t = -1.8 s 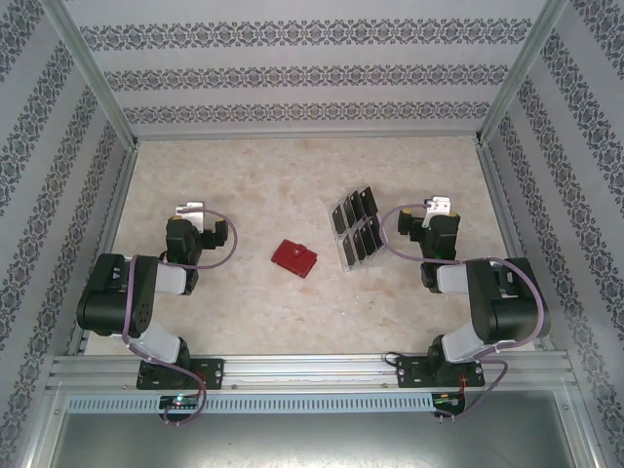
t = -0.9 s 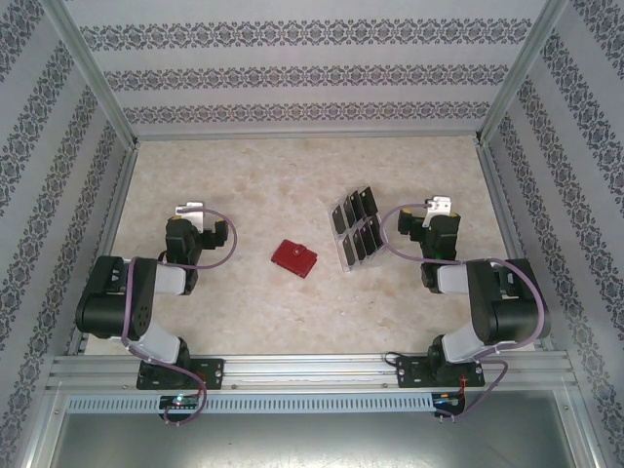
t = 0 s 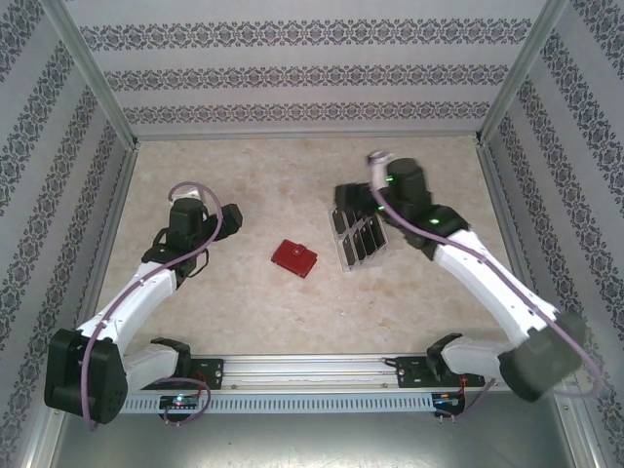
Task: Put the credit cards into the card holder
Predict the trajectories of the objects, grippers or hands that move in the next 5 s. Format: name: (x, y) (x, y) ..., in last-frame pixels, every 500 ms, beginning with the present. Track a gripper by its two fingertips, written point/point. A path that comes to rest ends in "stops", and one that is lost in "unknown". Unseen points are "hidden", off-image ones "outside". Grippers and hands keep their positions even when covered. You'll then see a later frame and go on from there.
robot's left gripper: (201, 221)/(233, 210) (196, 243)/(223, 223) (197, 244)/(224, 223) (197, 245)/(224, 225) (197, 245)/(224, 224) (203, 246)/(229, 226) (237, 252)/(260, 234) (255, 256)/(274, 240) (268, 248)/(271, 245) (270, 242)/(271, 241) (274, 241)/(275, 241)
robot's right gripper: (341, 188)/(369, 186) (303, 251)/(321, 241) (291, 250)/(307, 239) (292, 256)/(304, 245) (297, 254)/(303, 249) (300, 249)/(300, 249) (290, 252)/(291, 252) (285, 251)/(286, 250) (286, 252)/(286, 252) (307, 250)/(308, 250) (296, 247)/(309, 247)

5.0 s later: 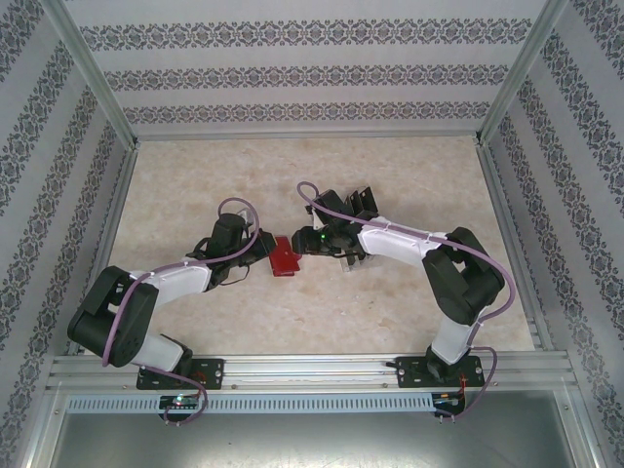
red card holder: (284, 255) (284, 254) (283, 259) (277, 259) (292, 264) (302, 269) (299, 268) stops
robot's left gripper: (274, 241)/(275, 241) (275, 240)/(275, 239) (260, 241)/(278, 232) (237, 240)/(262, 229) (235, 250)/(261, 240) (245, 248)/(270, 240) (256, 243)/(281, 237) (265, 248)/(291, 245) (268, 249)/(295, 245) (271, 247)/(297, 244) (278, 246)/(305, 244)
robot's right gripper: (296, 247)/(309, 247) (297, 251)/(306, 252) (301, 249)/(302, 249) (285, 243)/(285, 243) (322, 272)/(322, 272) (328, 277)/(328, 277) (317, 264)/(317, 264) (311, 259)/(311, 259) stops

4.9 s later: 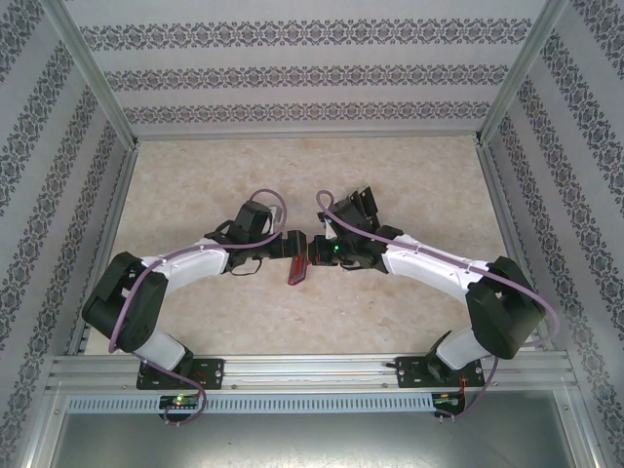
red card holder: (298, 263) (295, 265) (291, 267) (288, 269) (287, 270) (287, 270) (286, 271) (284, 272) (276, 272) stops
robot's left gripper: (277, 247)/(304, 244) (278, 248)/(305, 245) (263, 248)/(290, 245) (243, 268)/(269, 265) (242, 267)/(269, 264) (243, 267)/(269, 264) (243, 267)/(269, 264) (227, 270)/(258, 264) (221, 276)/(251, 268) (205, 280)/(232, 265) (211, 275)/(238, 262)
robot's right gripper: (310, 255)/(310, 255) (310, 255)/(310, 255) (321, 260)/(321, 260) (320, 267)/(325, 268) (304, 257)/(314, 257) (294, 270)/(305, 271) (285, 269)/(296, 270) (281, 269)/(293, 270) (266, 267)/(277, 268) (251, 271)/(262, 272) (264, 265)/(276, 265)

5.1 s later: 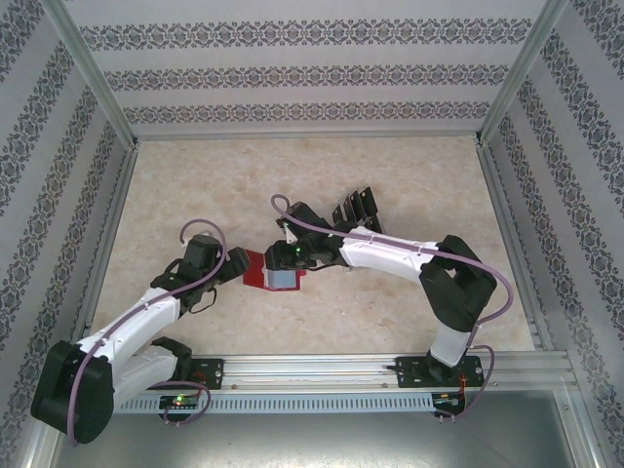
red card holder: (272, 271) (270, 272) (270, 272) (270, 272) (267, 273) (264, 274) (262, 275) (259, 274) (252, 273) stops
robot's left gripper: (215, 270)/(242, 258) (221, 276)/(247, 266) (219, 278)/(245, 268) (219, 278)/(245, 268) (220, 278)/(245, 268) (219, 279)/(244, 269) (215, 280)/(239, 266) (188, 283)/(211, 263) (183, 282)/(206, 261) (192, 283)/(217, 265) (205, 276)/(234, 265)
robot's right gripper: (269, 264)/(282, 263) (281, 272)/(294, 272) (278, 272)/(291, 272) (280, 268)/(297, 267) (274, 270)/(290, 269) (257, 273)/(273, 274) (251, 272)/(266, 274) (243, 269)/(258, 272) (224, 264)/(240, 267) (217, 237)/(233, 239) (271, 264)/(292, 263)

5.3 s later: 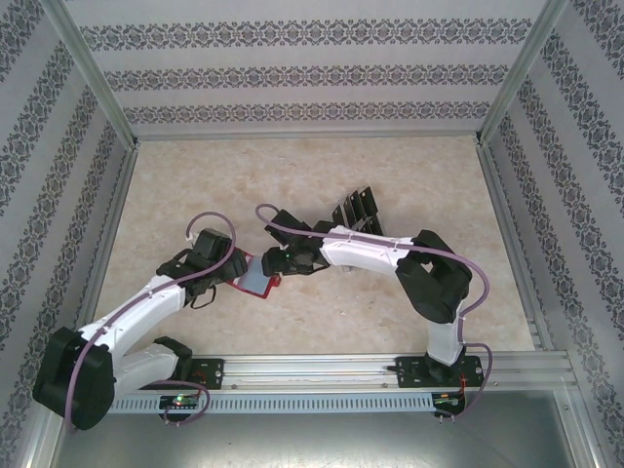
red card holder: (251, 273) (257, 276) (264, 279) (268, 280) (269, 279) (270, 278) (273, 276) stops
robot's left gripper: (209, 270)/(238, 261) (228, 262)/(258, 260) (253, 266)/(282, 270) (258, 269)/(286, 274) (251, 261)/(281, 265) (236, 264)/(267, 266) (224, 269)/(256, 269) (219, 277)/(250, 275) (231, 268)/(263, 266) (230, 270)/(262, 268) (227, 261)/(261, 257)
robot's right gripper: (270, 269)/(288, 268) (293, 284)/(294, 284) (308, 283)/(309, 283) (311, 283)/(311, 283) (313, 282)/(313, 282) (316, 280)/(316, 280) (319, 278)/(319, 278) (323, 275)/(323, 275) (317, 269)/(323, 267) (316, 228)/(333, 227) (346, 224)/(356, 222)

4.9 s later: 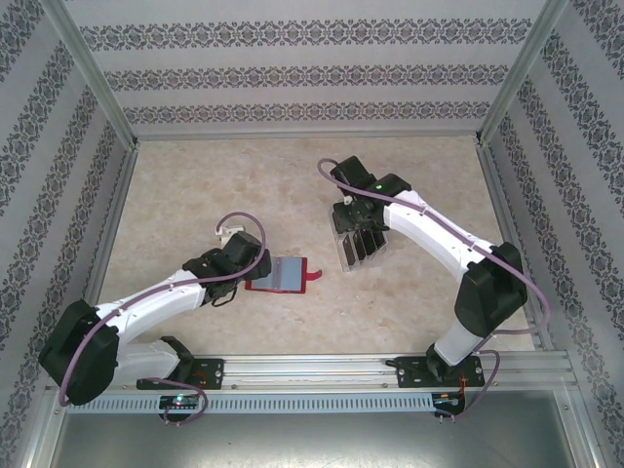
black credit card: (348, 250) (348, 250) (348, 250) (347, 250) (337, 248) (328, 237) (307, 240) (286, 259) (279, 266) stops
robot's left gripper: (228, 261)/(262, 258) (226, 260)/(259, 256) (226, 260)/(259, 256) (226, 260)/(259, 256) (226, 260)/(259, 256) (227, 260)/(261, 258) (226, 273)/(259, 275) (223, 273)/(256, 274) stops
robot's right gripper: (344, 221)/(356, 219) (341, 246)/(349, 243) (346, 248)/(354, 244) (348, 249)/(353, 247) (349, 249)/(349, 249) (340, 230)/(340, 230) (305, 249)/(305, 249) (290, 260)/(290, 260) (285, 266)/(285, 266) stops

